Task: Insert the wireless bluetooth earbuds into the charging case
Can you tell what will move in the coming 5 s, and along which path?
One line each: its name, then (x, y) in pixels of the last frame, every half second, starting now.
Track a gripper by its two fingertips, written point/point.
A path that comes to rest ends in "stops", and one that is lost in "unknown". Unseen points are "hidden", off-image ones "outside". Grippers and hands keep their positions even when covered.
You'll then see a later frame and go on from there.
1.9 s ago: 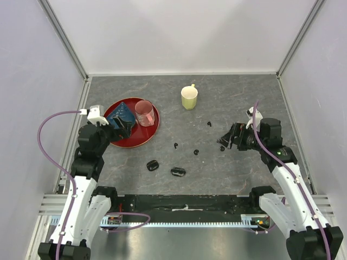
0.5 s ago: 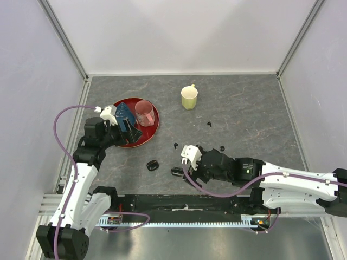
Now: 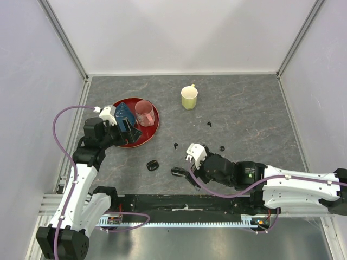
glossy black oval charging case: (178, 172) (178, 172) (178, 172) hidden (178, 172) (177, 172) (176, 172) (176, 171) (176, 170) (177, 164) (179, 154)
robot's left gripper: (126, 135)/(141, 132) (126, 135)/(141, 132) (126, 134)/(140, 132) (126, 134)/(140, 132) (126, 135)/(140, 132) (126, 135)/(141, 132) (126, 135)/(141, 132) (127, 135)/(141, 133) (127, 135)/(141, 133) (130, 133)/(143, 131) (144, 134)/(153, 134)
robot's right gripper: (186, 177)/(197, 160) (185, 178)/(196, 161) (181, 182)/(187, 167) (177, 183)/(181, 170) (180, 178)/(183, 168) (180, 183)/(183, 173) (177, 184)/(183, 170) (173, 180)/(180, 167) (174, 176)/(178, 170) (175, 170)/(179, 163) (179, 159)/(182, 150)

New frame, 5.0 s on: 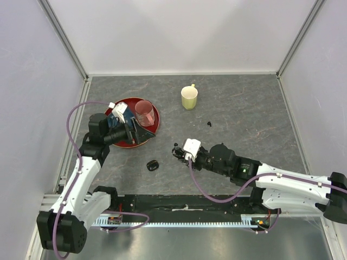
glossy black oval charging case: (179, 153) (181, 154) (184, 153) (187, 152) (187, 151) (188, 151) (187, 151) (176, 139) (167, 137) stops
robot's left gripper: (145, 134)/(155, 135) (167, 137)/(175, 143) (174, 144)/(182, 149) (177, 146)/(185, 150) (184, 148)/(190, 151) (188, 151)/(191, 152) (189, 151)/(191, 151) (178, 137)/(181, 139) (169, 135)/(171, 138) (167, 132)/(169, 135) (170, 134)/(172, 138)
robot's right gripper: (179, 158)/(183, 150) (181, 159)/(184, 151) (184, 156)/(188, 147) (186, 156)/(189, 148) (184, 155)/(188, 147) (185, 155)/(190, 146) (185, 155)/(189, 146) (188, 148)/(202, 133) (182, 129)/(196, 124) (169, 139)/(174, 146) (168, 133)/(170, 142)

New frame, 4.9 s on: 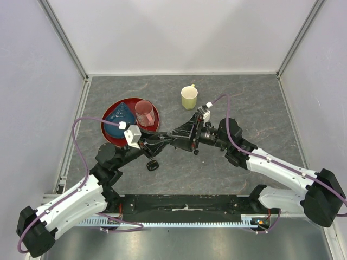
glossy black oval charging case: (166, 138) (167, 139) (167, 139) (167, 139) (171, 135) (173, 133) stops
robot's left gripper: (170, 134)/(172, 138) (171, 136)/(173, 140) (171, 136)/(173, 140) (169, 132)/(174, 141) (164, 129)/(174, 143) (171, 130)/(177, 141) (174, 130)/(178, 136) (176, 132)/(178, 136) stops
robot's right gripper: (168, 133)/(171, 142) (167, 133)/(168, 140) (168, 136)/(169, 141) (169, 135)/(170, 140) (175, 131)/(175, 136) stops

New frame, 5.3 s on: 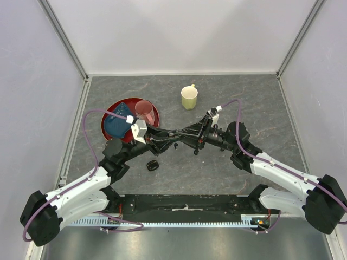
robot's right gripper: (177, 132)/(177, 137) (177, 130)/(176, 136) (177, 130)/(176, 136) (178, 130)/(177, 136) (178, 130)/(177, 136) (178, 130)/(177, 136) (178, 130)/(177, 136) (178, 131)/(177, 137) (179, 128)/(177, 140) (186, 120)/(193, 121) (183, 136)/(195, 130)

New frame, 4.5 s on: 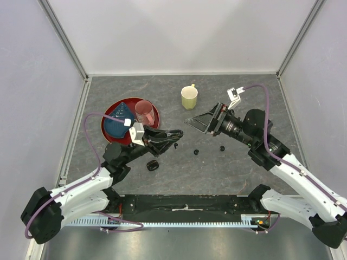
robot's right gripper: (186, 120)/(193, 121) (183, 136)/(195, 130) (182, 137)/(194, 131) (181, 137)/(193, 131) (180, 133)/(192, 129) (178, 128)/(191, 125) (177, 130)/(188, 127) (172, 131)/(178, 138) (172, 135)/(173, 140) stops

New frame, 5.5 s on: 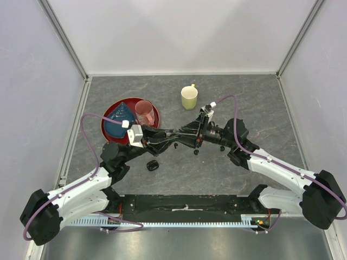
robot's right gripper: (173, 132)/(173, 138) (174, 131)/(173, 137) (174, 131)/(173, 137) (175, 130)/(173, 140) (180, 121)/(188, 124) (178, 131)/(190, 131) (178, 132)/(190, 131) (177, 132)/(189, 132) (177, 132)/(188, 132) (175, 133)/(186, 132) (175, 134)/(185, 132)

